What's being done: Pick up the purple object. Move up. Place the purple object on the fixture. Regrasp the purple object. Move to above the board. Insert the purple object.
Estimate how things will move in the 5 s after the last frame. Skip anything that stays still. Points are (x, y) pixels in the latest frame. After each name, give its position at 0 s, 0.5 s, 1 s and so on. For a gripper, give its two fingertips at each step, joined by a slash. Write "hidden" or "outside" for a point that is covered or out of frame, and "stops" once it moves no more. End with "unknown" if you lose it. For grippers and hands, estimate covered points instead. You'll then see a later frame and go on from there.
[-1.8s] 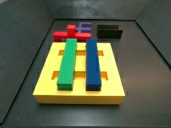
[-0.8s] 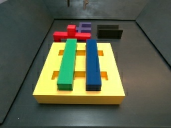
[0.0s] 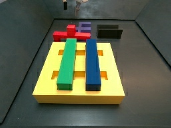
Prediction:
purple three-pronged block: (84, 31) (84, 31) (84, 31) (84, 31) (84, 31) (84, 31) (84, 30) (84, 29) (84, 29) (84, 28) (84, 23)
robot gripper: (66, 10)/(77, 16) (68, 13)/(75, 20) (70, 16)/(73, 24) (72, 19)/(73, 28) (75, 26)/(73, 34) (75, 29)/(73, 36) (75, 31)/(74, 35) (75, 31)/(74, 34) (75, 30)/(74, 34) (75, 30)/(75, 33) (75, 24)/(75, 28)

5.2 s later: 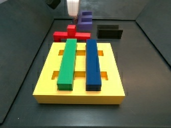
purple three-pronged block: (84, 20) (91, 13) (96, 7) (97, 6) (96, 5) (96, 6) (97, 7) (98, 10) (103, 12) (107, 16) (109, 23)
robot gripper: (75, 21)/(75, 24) (81, 13)/(81, 16) (85, 7)/(84, 9) (85, 4)/(86, 6) (85, 3)/(87, 4) (84, 2)/(90, 3) (87, 3)/(94, 4) (91, 5)/(100, 6) (98, 9)/(108, 10) (104, 14)/(112, 15) (107, 21)/(116, 21)

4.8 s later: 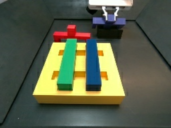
purple three-pronged block: (109, 22) (110, 24) (111, 26) stops
robot gripper: (107, 20)/(115, 21) (106, 21)/(119, 22) (106, 22)/(122, 23) (108, 20)/(126, 21) (111, 16)/(128, 17) (110, 14)/(128, 16) (110, 13)/(128, 14) (108, 16)/(127, 17) (107, 19)/(125, 19) (106, 23)/(123, 24) (108, 24)/(120, 25)

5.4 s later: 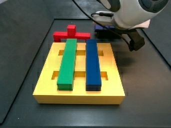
purple three-pronged block: (111, 27) (112, 26) (113, 24) (114, 22) hidden hidden hidden hidden hidden hidden (84, 23)
robot gripper: (109, 25)/(117, 26) (110, 25)/(117, 25) (111, 22)/(119, 23) (112, 21)/(119, 21) outside outside outside outside outside outside (74, 17)/(96, 18)

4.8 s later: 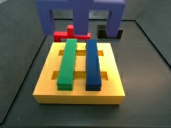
purple three-pronged block: (81, 8) (89, 46) (85, 51) (84, 55) (79, 54) (78, 60) (79, 63) (80, 64) (78, 63) (80, 63) (77, 61)
robot gripper: (70, 0)/(93, 1) (80, 43)/(99, 44) (77, 49)/(95, 49) (75, 52)/(93, 52) (71, 52)/(89, 52) (70, 58)/(87, 59) (71, 61)/(88, 62) (73, 62)/(89, 63) (70, 61)/(87, 61) (72, 62)/(89, 62) (68, 60)/(84, 60)

